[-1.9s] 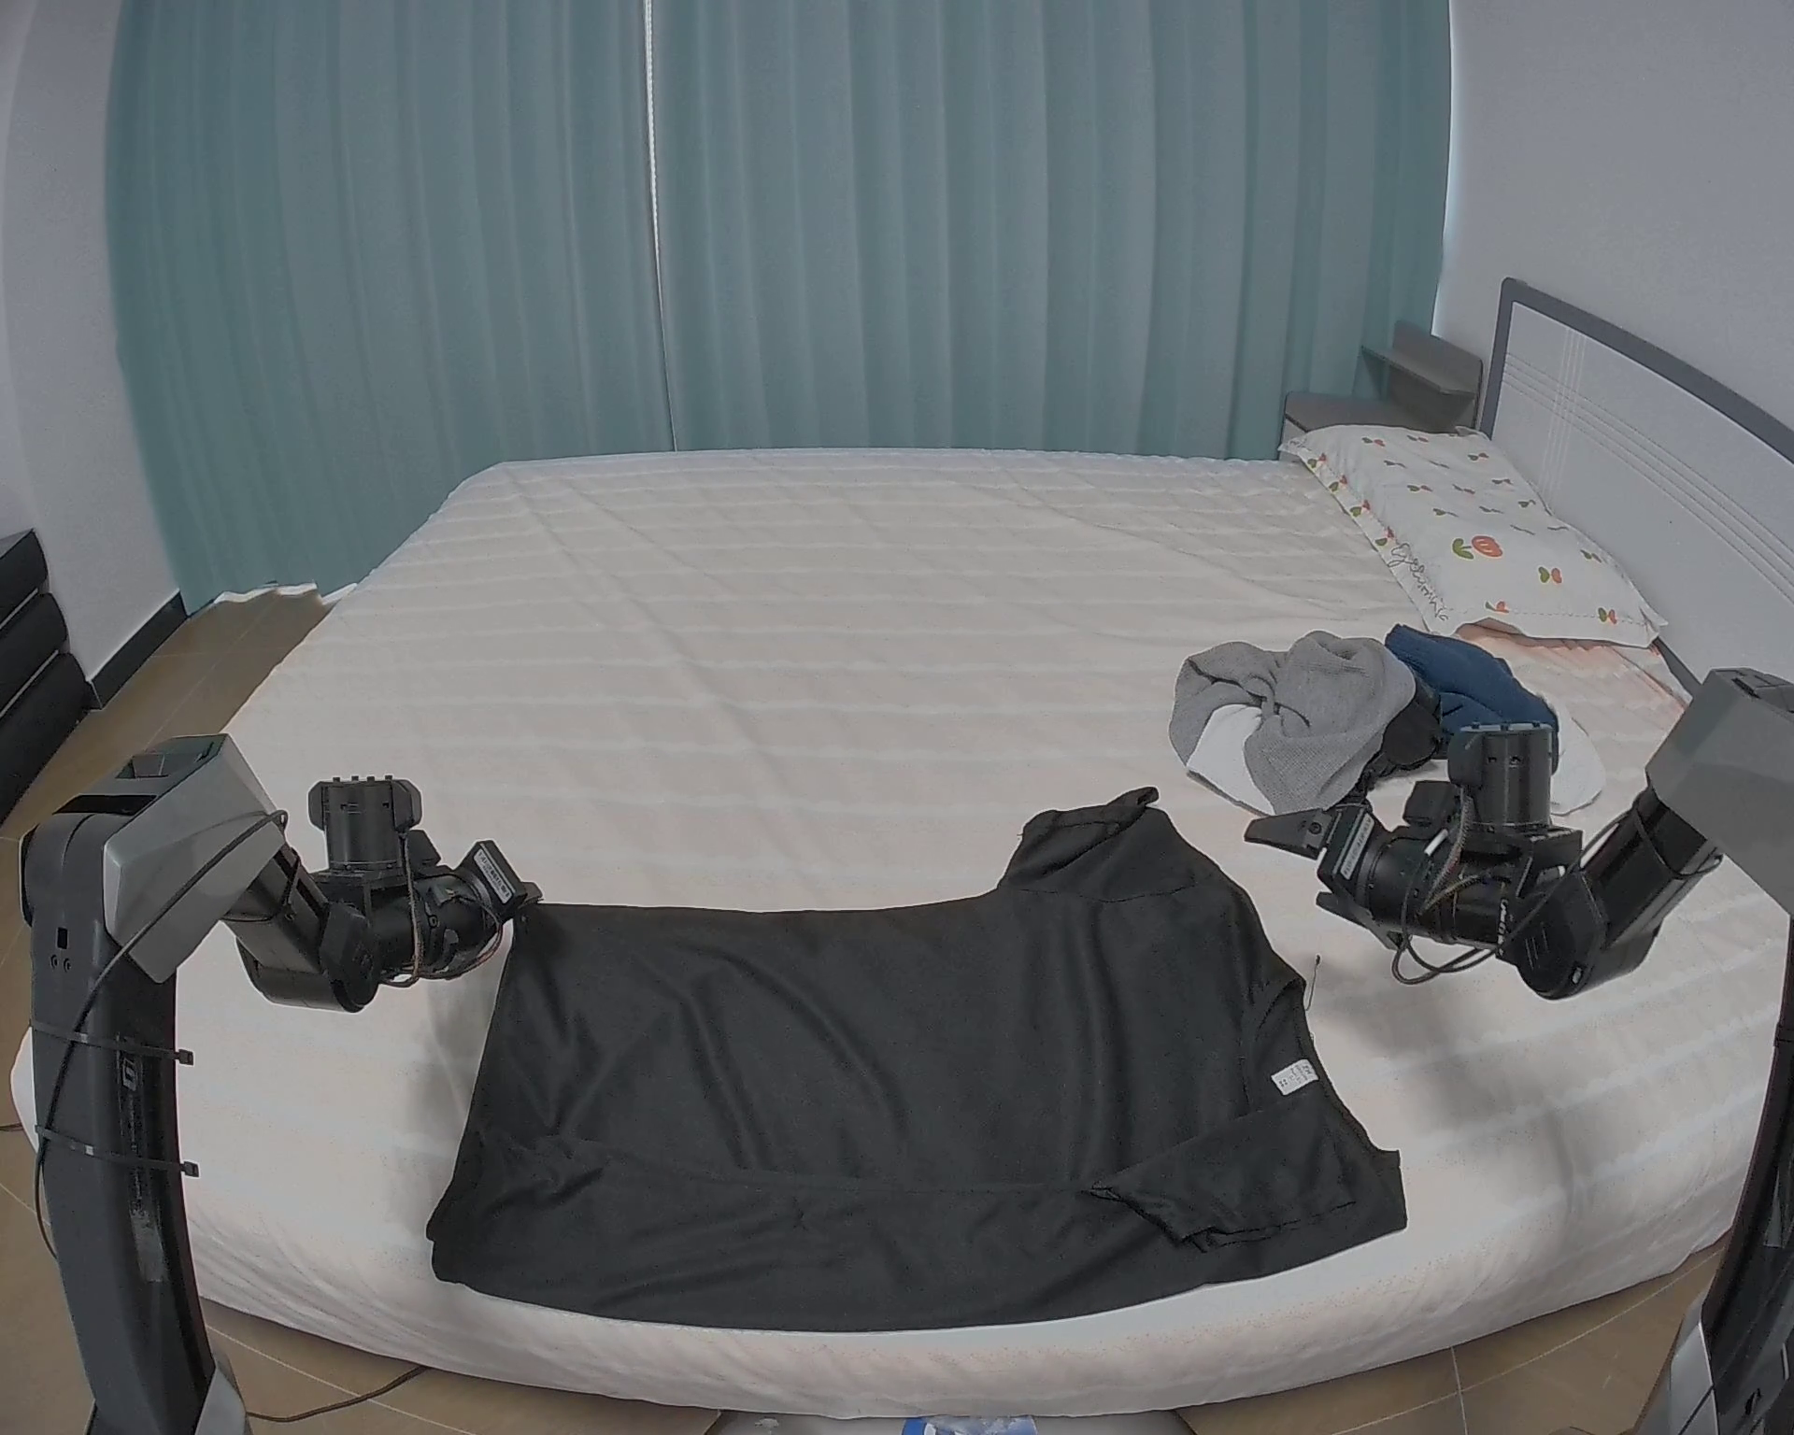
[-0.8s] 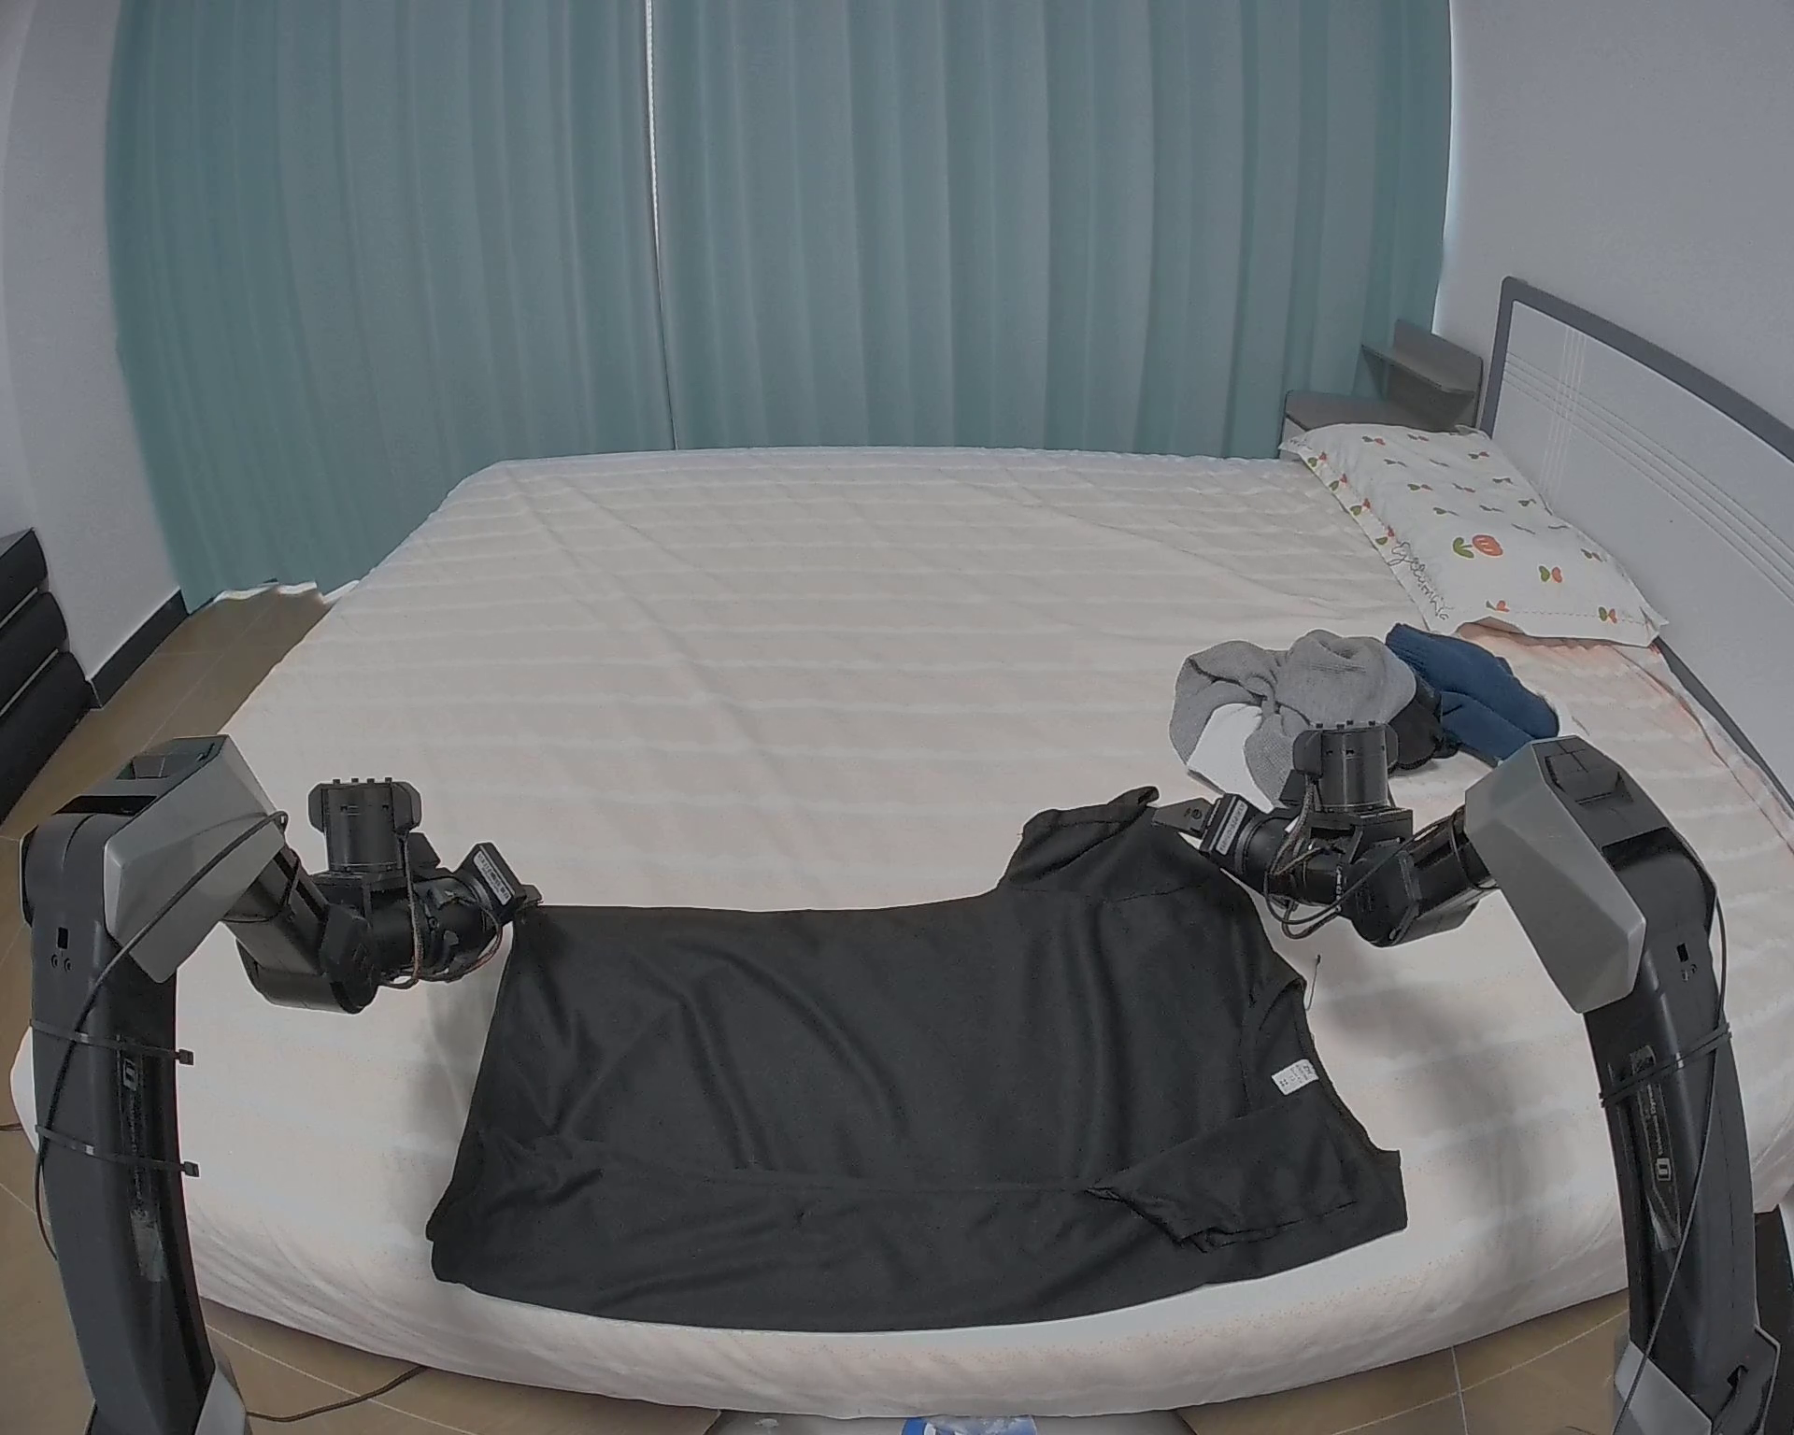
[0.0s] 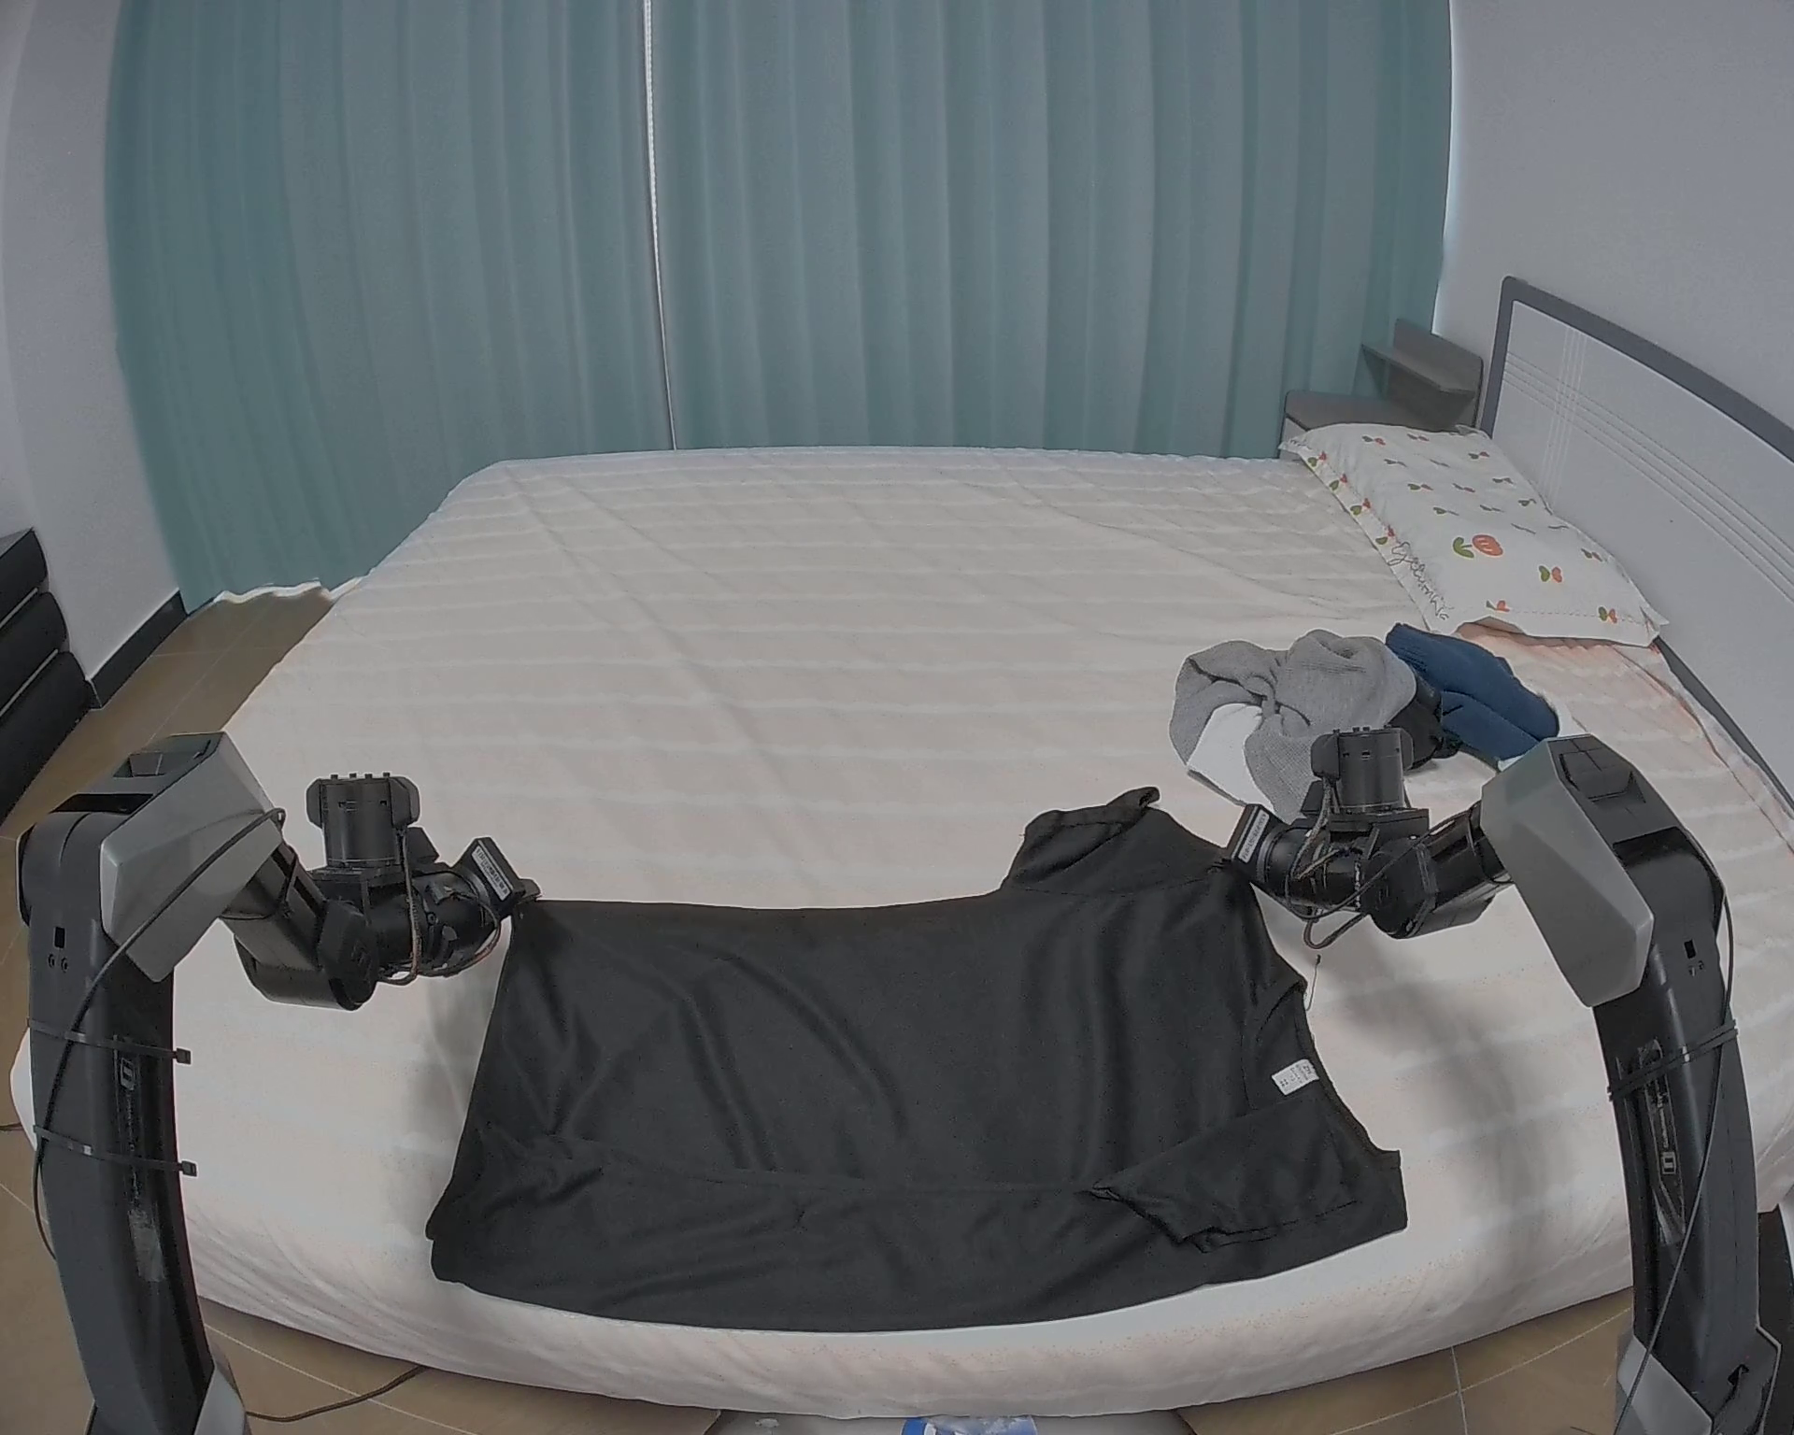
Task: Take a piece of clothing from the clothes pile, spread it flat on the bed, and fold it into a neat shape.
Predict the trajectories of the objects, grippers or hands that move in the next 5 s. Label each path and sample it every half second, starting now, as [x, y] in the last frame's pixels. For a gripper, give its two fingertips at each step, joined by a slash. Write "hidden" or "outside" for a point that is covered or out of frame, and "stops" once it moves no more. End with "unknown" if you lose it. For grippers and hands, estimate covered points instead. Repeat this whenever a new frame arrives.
black T-shirt: [931, 1082] [919, 1076] [911, 1071] [911, 1072] [911, 1072] [913, 1067] [914, 1063] [918, 1090] [924, 1124] [928, 1153] [928, 1155]
robot's left gripper: [530, 895]/[534, 891] [510, 871]/[514, 866] [491, 858]/[495, 853] [478, 869]/[482, 865] [478, 881]/[483, 877] [493, 851]/[497, 847] [489, 848]/[493, 844] [484, 878]/[489, 875] [466, 962]/[471, 961] [469, 1032]/[475, 1031] [427, 1067]/[517, 1048]
robot's right gripper: [1225, 847]/[1229, 850] [1250, 811]/[1253, 814] [1255, 814]/[1258, 817] [1282, 826]/[1285, 830] [1306, 807]/[1309, 811] [1303, 804]/[1307, 807] [1307, 800]/[1311, 804] [1315, 822]/[1319, 826] [1337, 967]/[1342, 969] [1324, 1036]/[1328, 1037] [1293, 1017]/[1365, 1051]

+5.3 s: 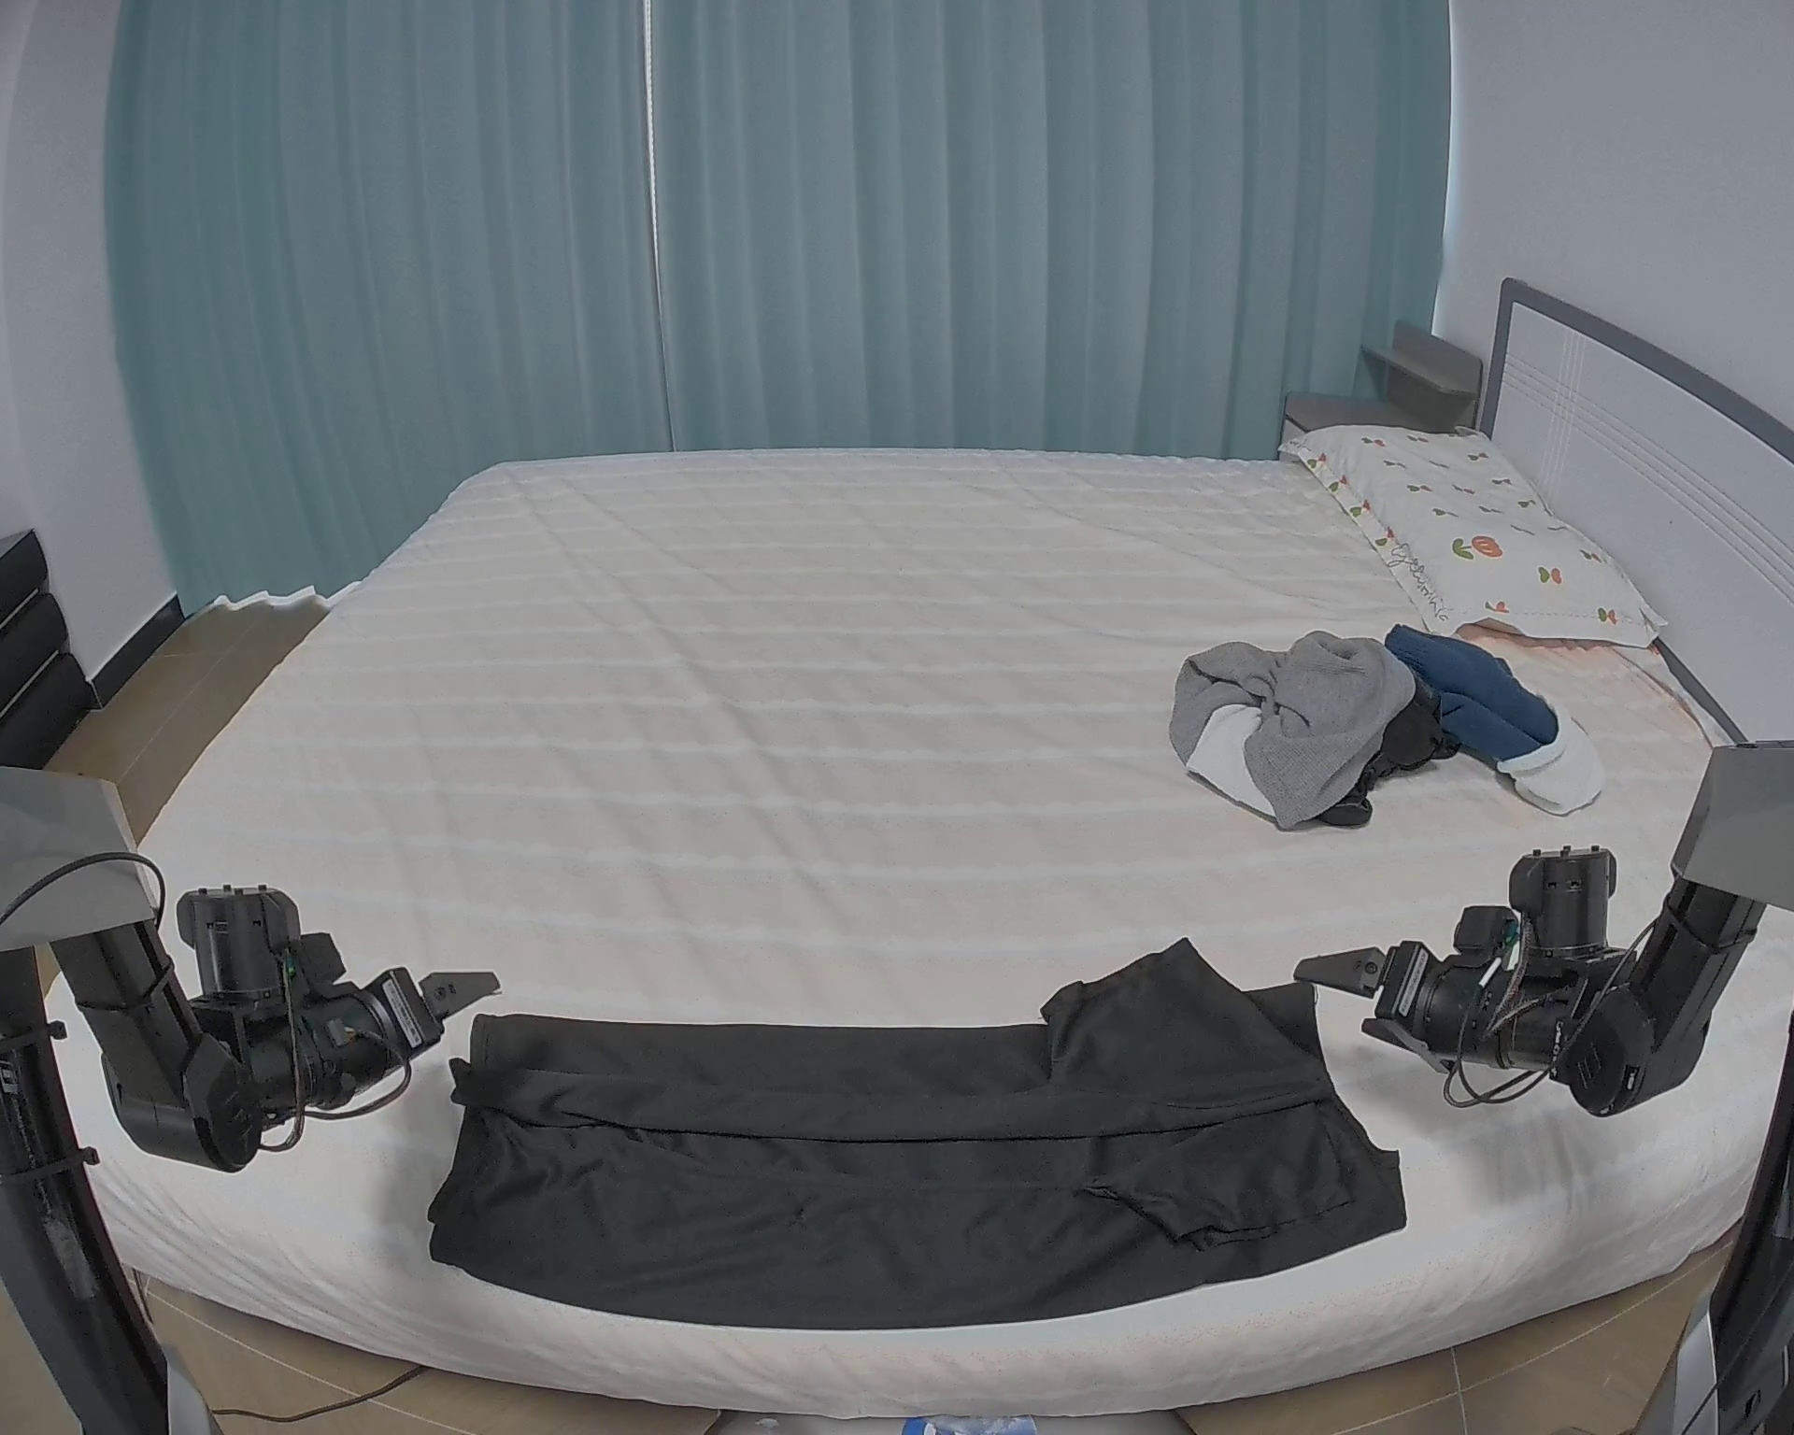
black T-shirt: [928, 1155] [928, 1155] [928, 1155] [928, 1155] [925, 1152] [925, 1151] [925, 1149] [924, 1110] [922, 1071] stops
robot's left gripper: [416, 1035]/[493, 985] [460, 987]/[532, 925] [476, 1019]/[552, 960] [509, 1011]/[513, 1008] [484, 1004]/[488, 1001] [481, 1003]/[485, 1000] [479, 976]/[483, 973] [472, 927]/[476, 923] [481, 892]/[485, 888] [488, 930]/[520, 902] [445, 973]/[515, 903]
robot's right gripper: [1305, 959]/[1370, 1014] [1293, 931]/[1346, 1006] [1294, 947]/[1347, 1023] [1300, 951]/[1354, 1027] [1291, 946]/[1347, 1022] [1265, 940]/[1319, 1001] [1295, 952]/[1299, 956] [1305, 894]/[1309, 899] [1310, 878]/[1314, 883] [1282, 877]/[1328, 937] [1319, 902]/[1363, 992]

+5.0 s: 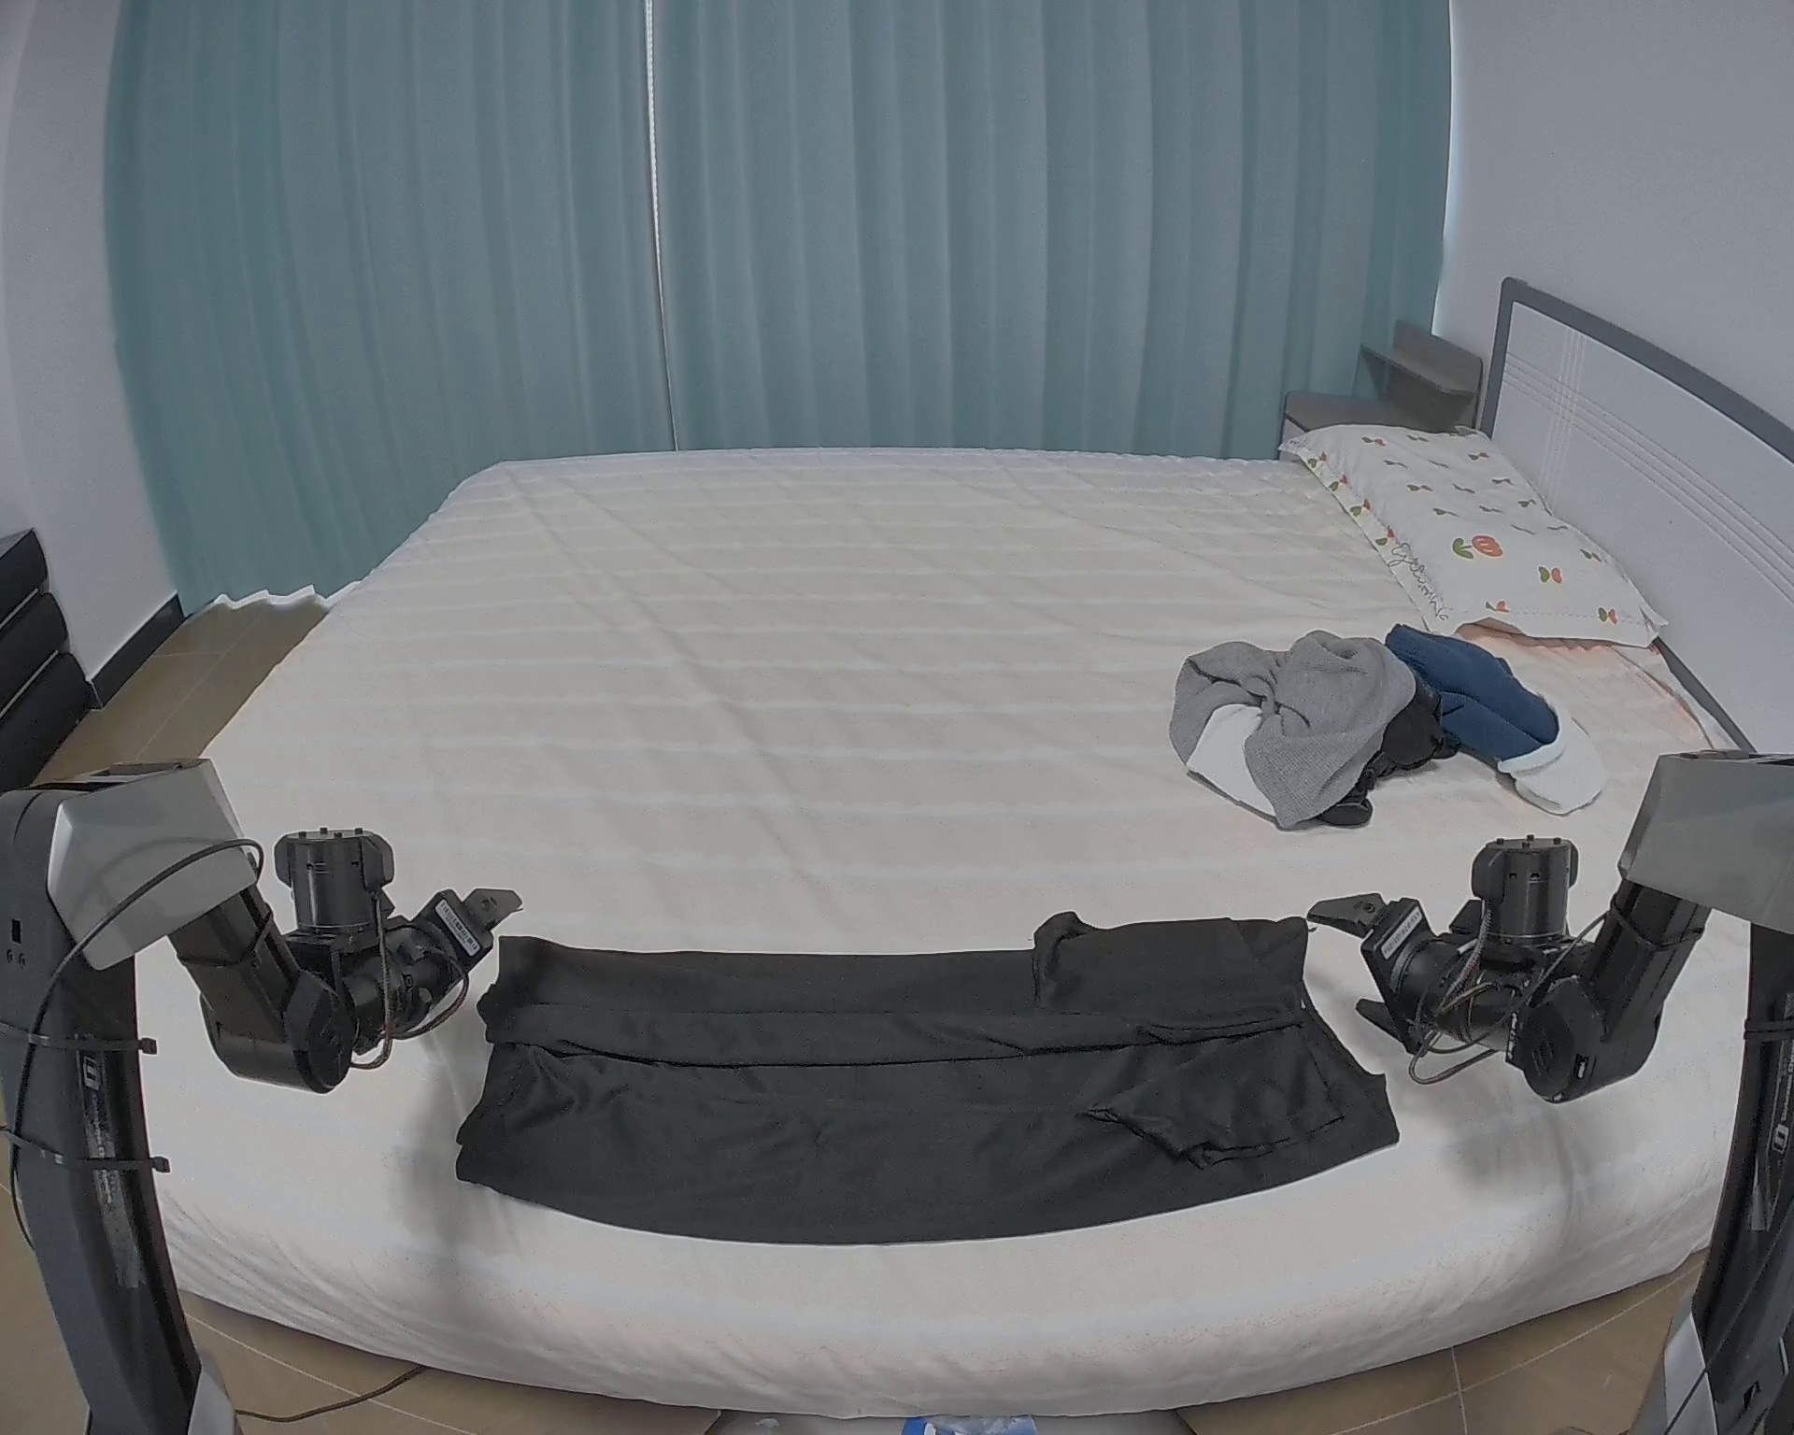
black T-shirt: [928, 1079] [942, 1076] [956, 1073] [963, 1059] [959, 1029] stops
robot's left gripper: [445, 973]/[515, 903] [449, 995]/[508, 910] [453, 1015]/[515, 931] [475, 1055]/[543, 973] [497, 1107]/[577, 1032] [514, 1124]/[594, 1061] [538, 1095]/[543, 1091] [532, 1086]/[537, 1082] [515, 1082]/[520, 1078] [483, 1134]/[556, 1088] [468, 1109]/[554, 1042]
robot's right gripper: [1319, 902]/[1363, 992] [1329, 956]/[1377, 1043] [1329, 965]/[1380, 1052] [1327, 1005]/[1379, 1093] [1342, 1025]/[1389, 1117] [1341, 1037]/[1389, 1127] [1324, 1030]/[1376, 1120] [1344, 1042]/[1355, 1062] [1358, 1080]/[1360, 1085] [1342, 1061]/[1390, 1126] [1327, 978]/[1375, 1082]

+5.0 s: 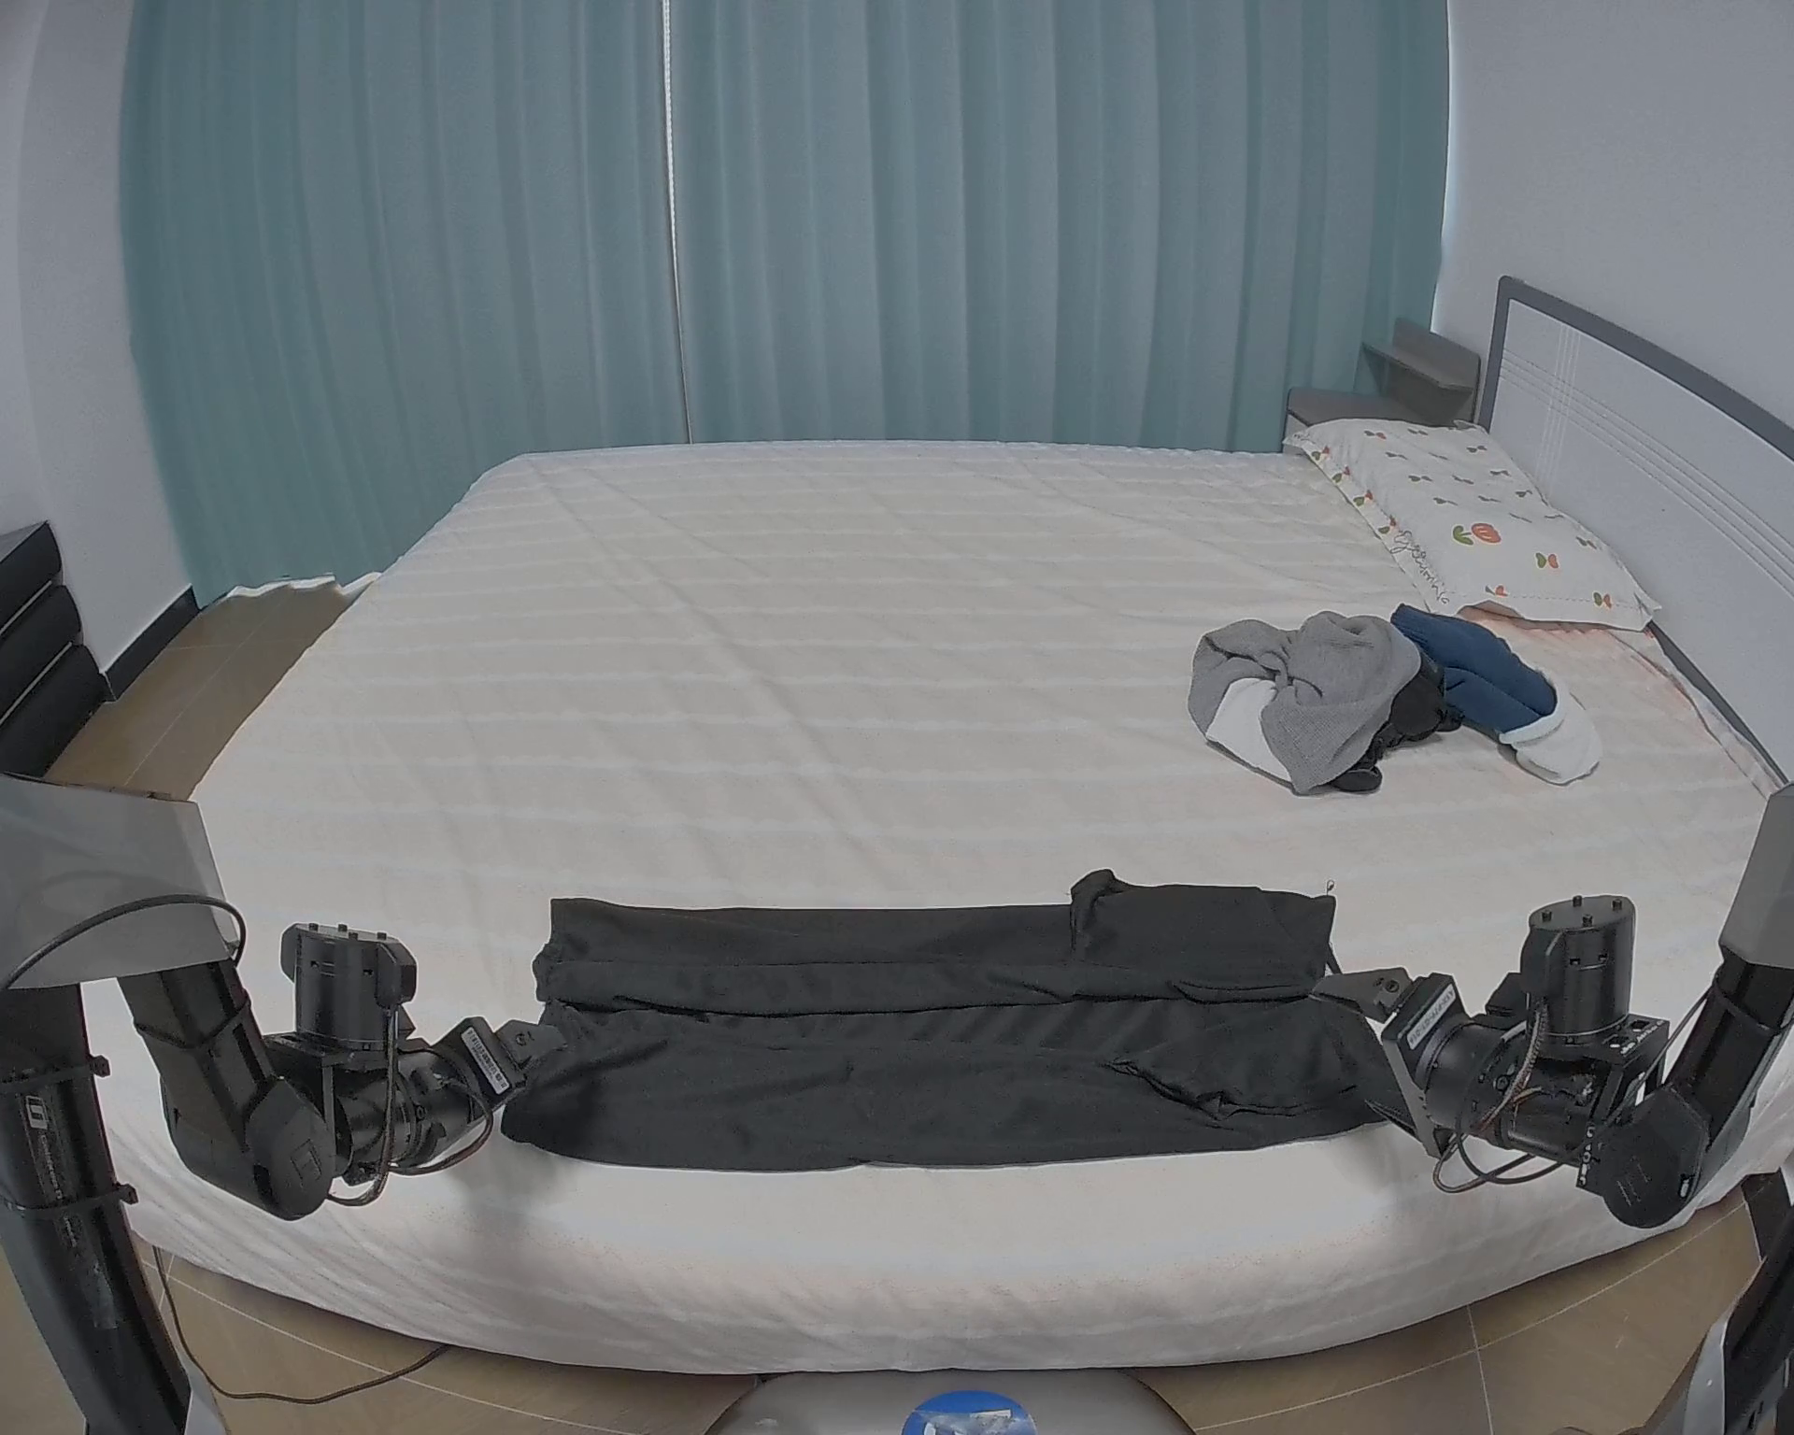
robot's left gripper: [468, 1109]/[554, 1042] [485, 1091]/[555, 1008] [483, 1093]/[553, 1009] [484, 1095]/[553, 1012] [484, 1094]/[553, 1011] [484, 1093]/[553, 1009] [490, 1009]/[555, 921] [515, 1009]/[590, 932] [534, 979]/[538, 975] [534, 944]/[538, 939] [540, 919]/[543, 914]
robot's right gripper: [1327, 978]/[1375, 1082] [1286, 990]/[1339, 1080] [1252, 1000]/[1307, 1094] [1238, 1015]/[1296, 1105] [1280, 1047]/[1282, 1052] [1293, 1030]/[1297, 1037] [1303, 968]/[1342, 1073] [1313, 965]/[1352, 1071] [1315, 972]/[1354, 1077] [1296, 958]/[1341, 1062] [1255, 913]/[1309, 1016]

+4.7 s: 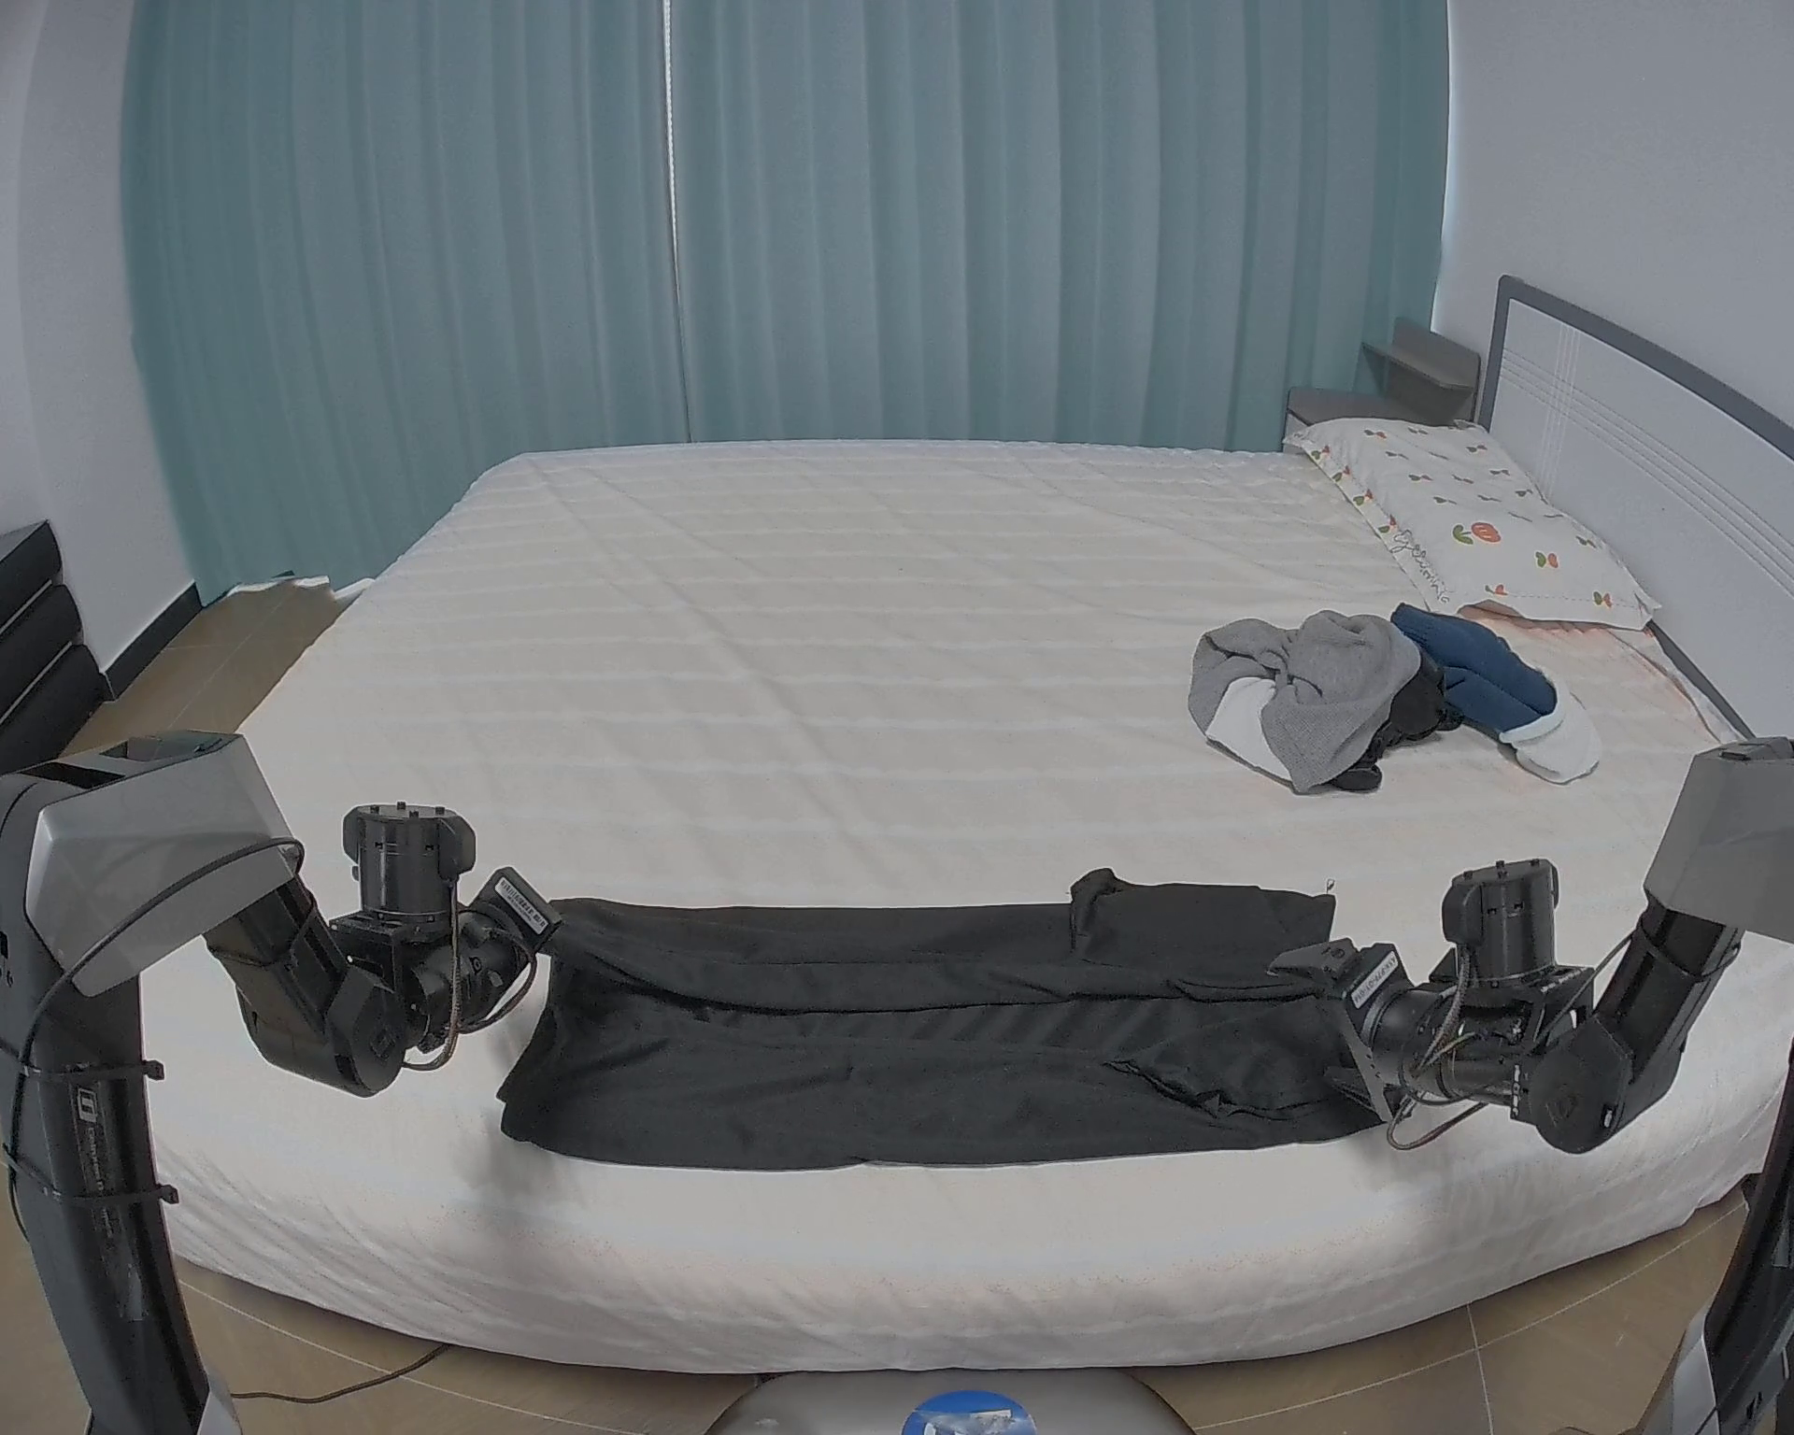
black T-shirt: [956, 1026] [956, 1026] [956, 1026] [956, 1026] [956, 1026] [956, 1026] [948, 1007] [936, 976] [940, 988] [948, 1011] [956, 1034]
robot's left gripper: [534, 929]/[538, 924] [542, 914]/[546, 909] [542, 911]/[545, 906] [538, 899]/[541, 894] [540, 901]/[543, 896] [537, 910]/[541, 905] [537, 905]/[540, 900] [522, 766]/[526, 761] [512, 847]/[516, 843] [513, 944]/[518, 940] [477, 982]/[558, 921]
robot's right gripper: [1281, 956]/[1331, 1060] [1240, 904]/[1302, 1000] [1232, 911]/[1286, 990] [1269, 941]/[1272, 946] [1252, 929]/[1287, 978] [1228, 907]/[1286, 989] [1257, 929]/[1260, 934] [1271, 780]/[1274, 786] [1291, 911]/[1295, 916] [1284, 981]/[1288, 986] [1288, 882]/[1348, 972]

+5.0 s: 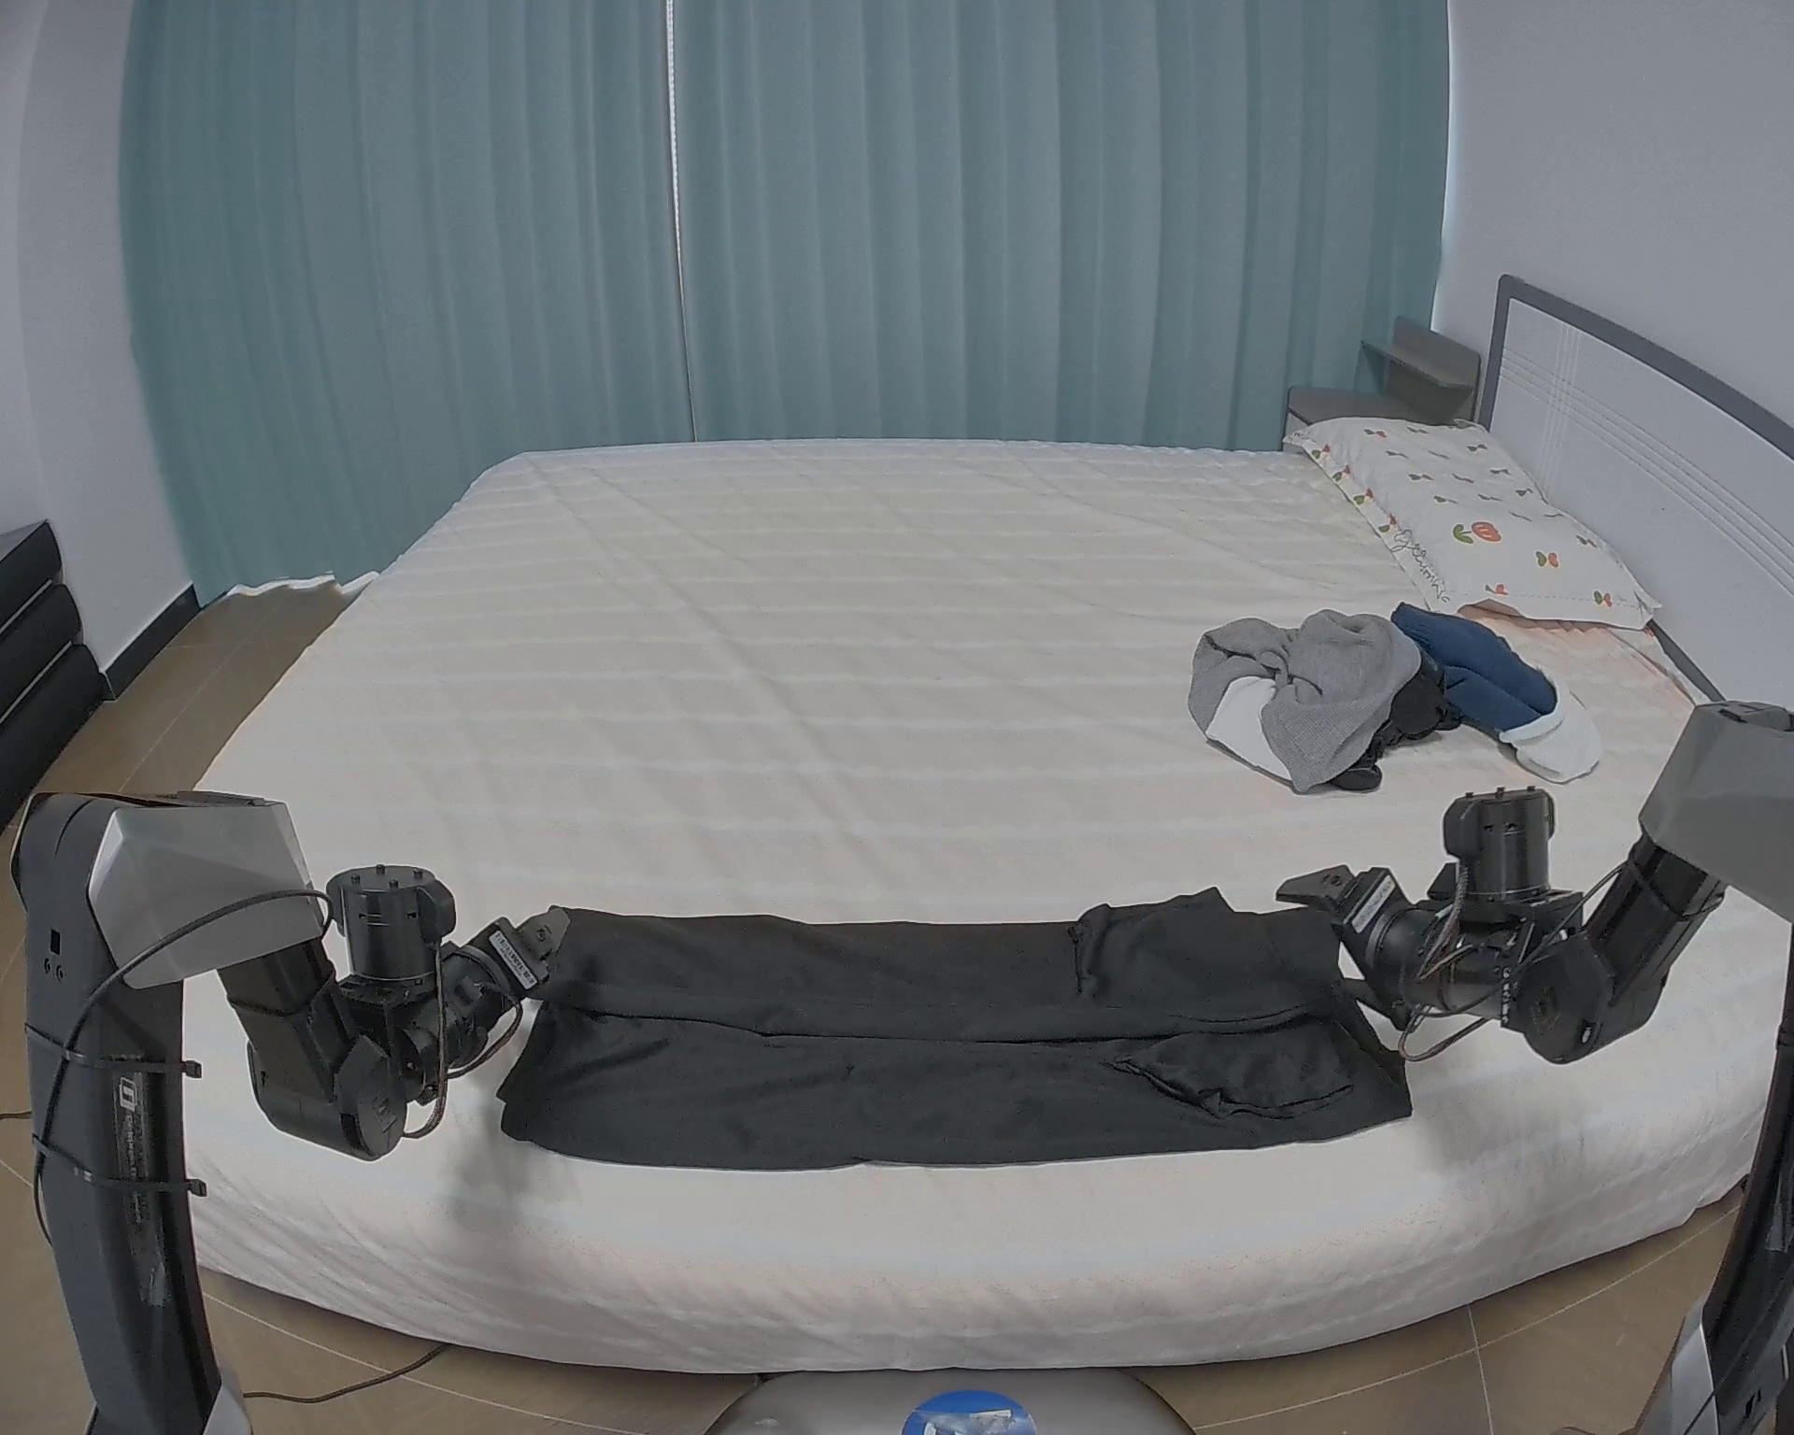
robot's left gripper: [477, 982]/[558, 921] [471, 981]/[538, 901] [466, 988]/[529, 907] [466, 988]/[529, 906] [467, 984]/[530, 902] [507, 926]/[572, 843] [555, 924]/[626, 854] [571, 902]/[589, 885] [562, 887]/[566, 883] [547, 918]/[598, 858] [564, 936]/[630, 871]
robot's right gripper: [1288, 882]/[1348, 972] [1284, 886]/[1351, 951] [1266, 915]/[1324, 972] [1321, 965]/[1324, 969] [1340, 962]/[1343, 966] stops

